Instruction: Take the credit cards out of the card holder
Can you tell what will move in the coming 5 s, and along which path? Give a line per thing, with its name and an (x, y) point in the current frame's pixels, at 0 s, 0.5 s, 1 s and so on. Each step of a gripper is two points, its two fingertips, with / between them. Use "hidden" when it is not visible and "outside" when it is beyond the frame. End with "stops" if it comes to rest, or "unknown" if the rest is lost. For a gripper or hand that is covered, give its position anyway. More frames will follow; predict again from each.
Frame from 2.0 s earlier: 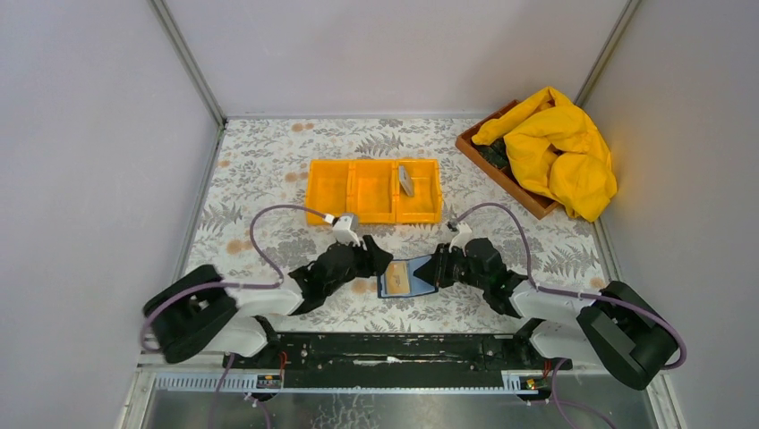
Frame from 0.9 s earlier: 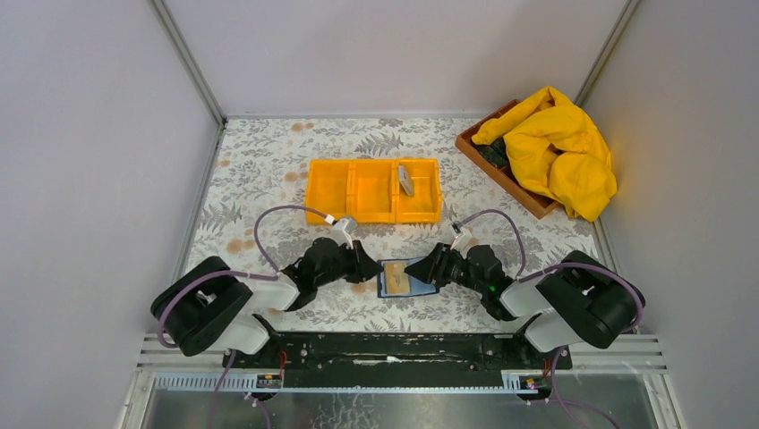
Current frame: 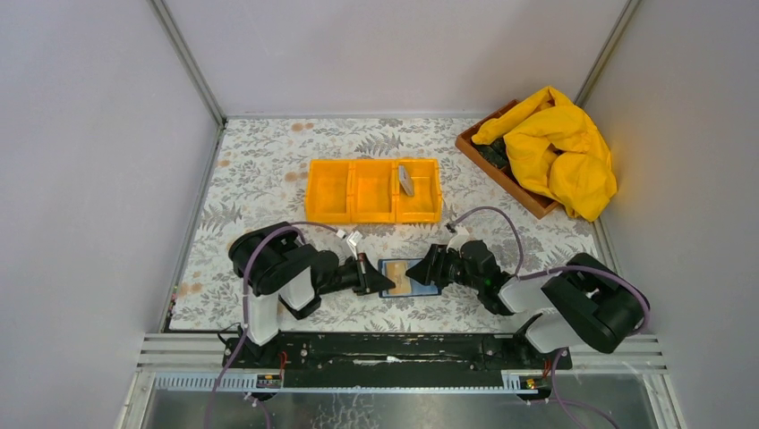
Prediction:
gold credit card: (398, 279) (396, 281) (392, 285) (388, 290) (387, 291) (387, 290) (387, 286) (389, 279) stops
robot's left gripper: (396, 282)/(396, 282) (396, 283)/(396, 283) (394, 284)/(394, 284) (394, 278)/(394, 278) (390, 294)/(390, 294) (388, 321)/(388, 321) (391, 315)/(391, 315) (389, 301)/(389, 301) (380, 296)/(380, 296) (366, 284)/(366, 284) (375, 282)/(375, 282)
robot's right gripper: (407, 272)/(417, 271) (396, 273)/(405, 273) (392, 275)/(398, 276) (392, 280)/(397, 280) (393, 280)/(399, 280) stops

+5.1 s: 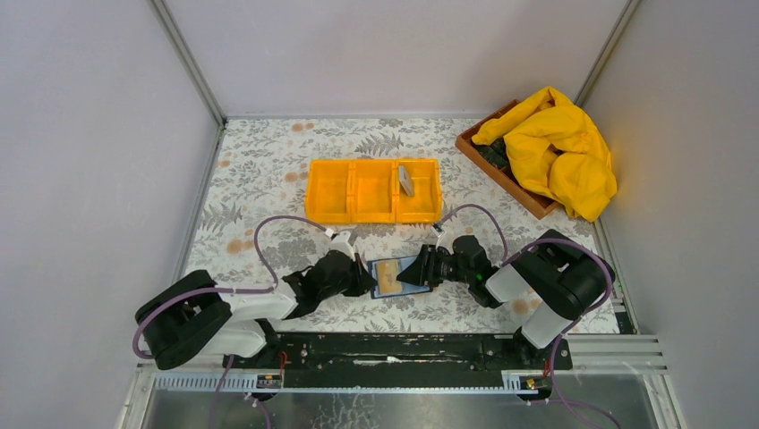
blue card holder: (400, 276) (403, 274) (403, 271) (400, 265) (398, 261) (395, 258) (393, 257) (406, 268) (410, 273) stops
robot's right gripper: (397, 276)/(403, 276) (396, 275)/(402, 275) (397, 272)/(402, 272) (396, 269)/(400, 269) (395, 264)/(398, 264) (389, 259)/(389, 259) (395, 260)/(395, 260) (407, 269)/(407, 269) (415, 273)/(415, 273) (411, 276)/(416, 276) (404, 274)/(409, 274)

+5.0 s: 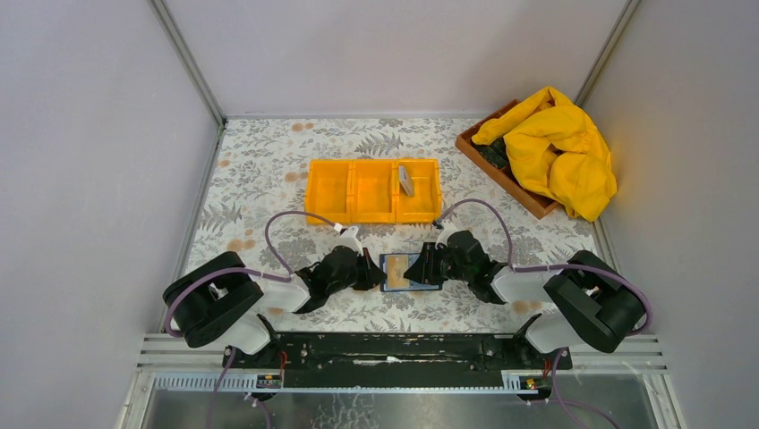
gold credit card: (398, 271) (396, 269) (394, 267) (391, 263) (393, 264) (400, 266) (407, 268) (410, 268) (412, 268) (416, 266) (411, 276)
robot's left gripper: (386, 275)/(386, 275) (386, 275)/(386, 275) (386, 274)/(386, 274) (386, 271)/(386, 271) (387, 271)/(387, 271) (389, 270)/(389, 270) (390, 269)/(390, 269) (390, 269)/(390, 269) (390, 269)/(390, 269) (386, 272)/(390, 272) (375, 259)/(387, 263)
robot's right gripper: (404, 274)/(409, 274) (402, 270)/(406, 270) (399, 268)/(403, 267) (394, 264)/(398, 264) (390, 270)/(393, 270) (395, 274)/(400, 274) (401, 275)/(405, 275) (408, 272)/(411, 272) (415, 274)/(415, 274) (424, 271)/(424, 271) (413, 287)/(413, 287)

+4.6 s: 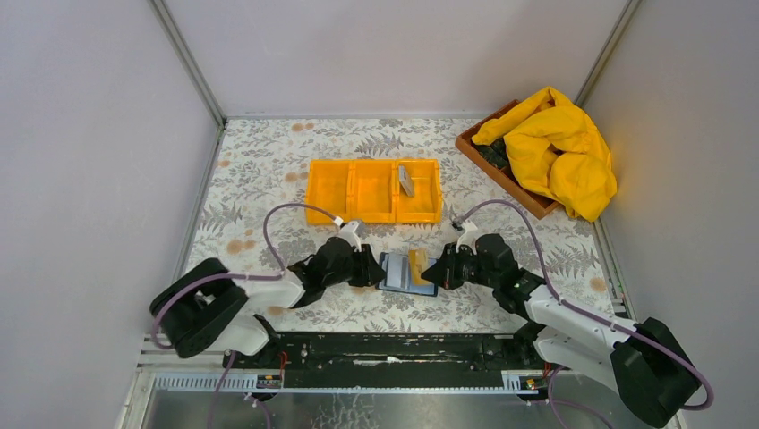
gold credit card: (417, 265) (408, 279) (406, 287) (406, 290) (407, 290) (408, 290) (408, 289) (408, 284) (418, 224) (417, 181) (412, 175)
robot's left gripper: (381, 273)/(387, 274) (375, 261)/(387, 265) (386, 256)/(394, 260) (397, 264)/(399, 266) (397, 269)/(399, 274) (399, 276)/(401, 282) (400, 281)/(400, 281) (399, 276)/(399, 276) (408, 217)/(408, 217) (416, 164)/(416, 164) (406, 164)/(406, 164)
robot's right gripper: (422, 274)/(422, 274) (413, 289)/(413, 289) (412, 297)/(412, 297) (412, 298)/(412, 298) (412, 297)/(412, 297) (412, 297)/(412, 297) (412, 297)/(412, 297) (418, 278)/(422, 273) (452, 259)/(461, 258) (461, 263)/(468, 263) (461, 264)/(469, 264)

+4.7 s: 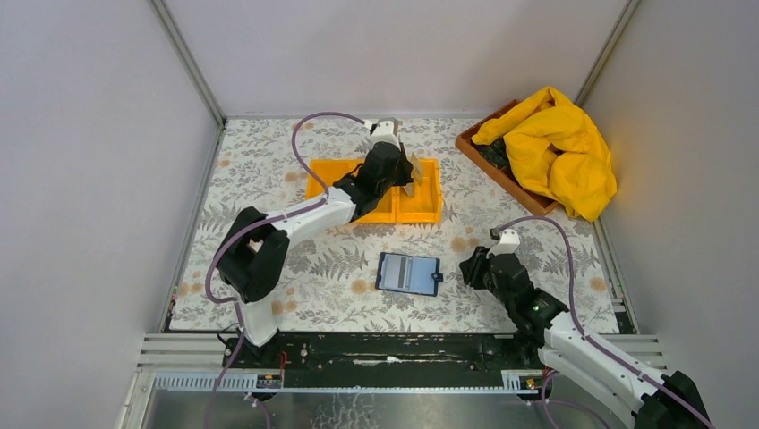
gold credit card: (413, 173) (411, 177) (408, 181) (407, 185) (407, 185) (407, 185) (407, 186) (407, 186) (407, 187) (410, 188) (417, 188)
robot's left gripper: (409, 165)/(409, 165) (404, 173)/(404, 173) (404, 169)/(404, 169) (403, 170)/(403, 170) (403, 170)/(403, 170) (402, 173)/(402, 173) stops

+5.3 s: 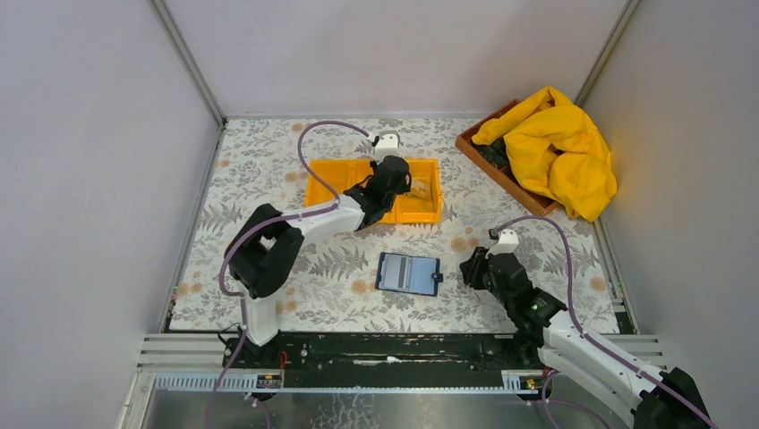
robot's left gripper: (398, 172)/(399, 172) (387, 196)/(390, 195) (367, 234)/(372, 234) (382, 257)/(382, 257) (387, 264)/(387, 264) (385, 267)/(385, 267) (389, 269)/(389, 269) (393, 269)/(393, 269) (398, 266)/(398, 266) stops
robot's right gripper: (461, 265)/(468, 265) (455, 264)/(465, 263) (439, 268)/(453, 264) (425, 262)/(425, 262) (421, 265)/(421, 265) (420, 267)/(420, 267) (421, 269)/(421, 269) (420, 274)/(420, 274) stops

